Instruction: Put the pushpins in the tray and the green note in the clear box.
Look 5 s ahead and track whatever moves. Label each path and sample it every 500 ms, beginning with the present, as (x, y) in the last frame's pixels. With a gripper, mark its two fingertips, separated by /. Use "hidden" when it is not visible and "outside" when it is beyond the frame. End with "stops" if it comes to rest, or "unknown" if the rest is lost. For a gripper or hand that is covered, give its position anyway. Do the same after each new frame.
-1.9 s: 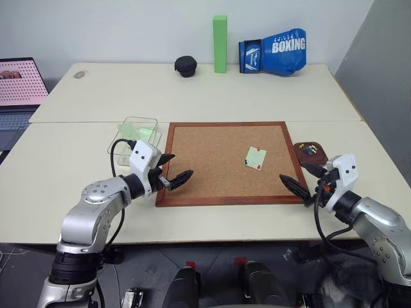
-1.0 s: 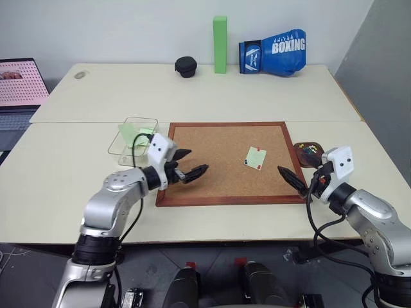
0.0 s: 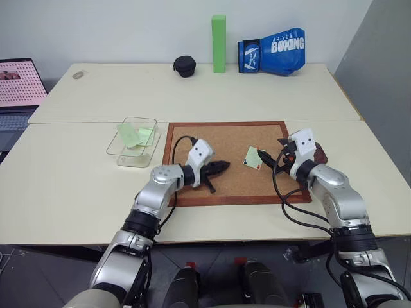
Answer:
red pushpin: (258, 149) (258, 149) (258, 148) (258, 147) hidden hidden hidden hidden hidden (305, 151) (305, 151)
right gripper: (257, 150)/(277, 139) (250, 153)/(267, 143) (250, 150)/(260, 144) (254, 146)/(258, 143) (259, 140)/(261, 138) (291, 147)/(293, 146) (302, 151)/(304, 150) (297, 154)/(313, 144) (275, 158)/(296, 144) (249, 173)/(265, 157) (244, 174)/(258, 160)

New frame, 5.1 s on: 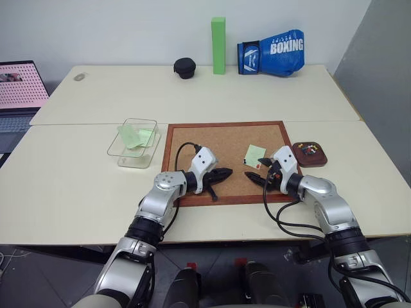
red pushpin: (259, 167) hidden hidden hidden hidden hidden hidden (311, 153) stops
right gripper: (244, 173)/(258, 160) (247, 164)/(252, 160) (255, 158)/(257, 156) (275, 143)/(277, 141) (299, 147)/(303, 145) (296, 150)/(311, 143) (271, 155)/(291, 141) (240, 166)/(256, 150) (235, 166)/(248, 154) (235, 160)/(239, 156) (239, 158)/(240, 156)

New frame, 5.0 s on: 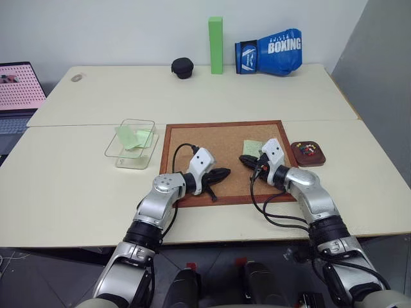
green note: (252, 151) (247, 162) (256, 158) (258, 145) (250, 147) (247, 149) (243, 146) (249, 150) (261, 158) (269, 158) (253, 142)
left gripper: (231, 169)/(231, 171) (229, 167)/(229, 169) (234, 166)/(235, 168) (247, 153)/(243, 164) (244, 144)/(243, 159) (252, 148)/(251, 155) (251, 151)/(252, 154) (253, 156)/(253, 157) (260, 163)/(260, 165) (263, 163)/(264, 165) (248, 148)/(249, 150)
right gripper: (239, 158)/(240, 156) (251, 151)/(253, 150) (258, 146)/(259, 144) (261, 131)/(262, 129) (253, 130)/(254, 128) (250, 135)/(252, 133) (251, 137)/(252, 134) (267, 139)/(269, 137) (293, 143)/(295, 141) (307, 145)/(312, 143) (295, 141)/(309, 135)

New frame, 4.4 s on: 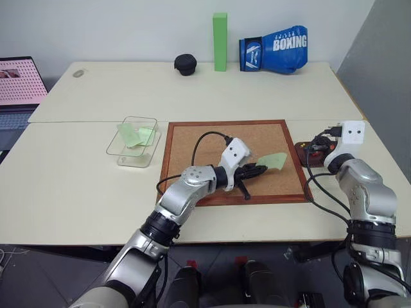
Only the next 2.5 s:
green note: (272, 162) (256, 145) (241, 129) (162, 102) (133, 110) (136, 132)
left gripper: (266, 166)/(267, 168) (251, 151)/(252, 153) (235, 135)/(236, 137) (160, 112)/(161, 112) (132, 119)/(134, 119) (126, 128)/(147, 124)
right gripper: (310, 146)/(313, 144) (298, 142)/(310, 137) (286, 138)/(307, 129) (256, 137)/(278, 121) (241, 143)/(259, 125) (242, 144)/(262, 125)

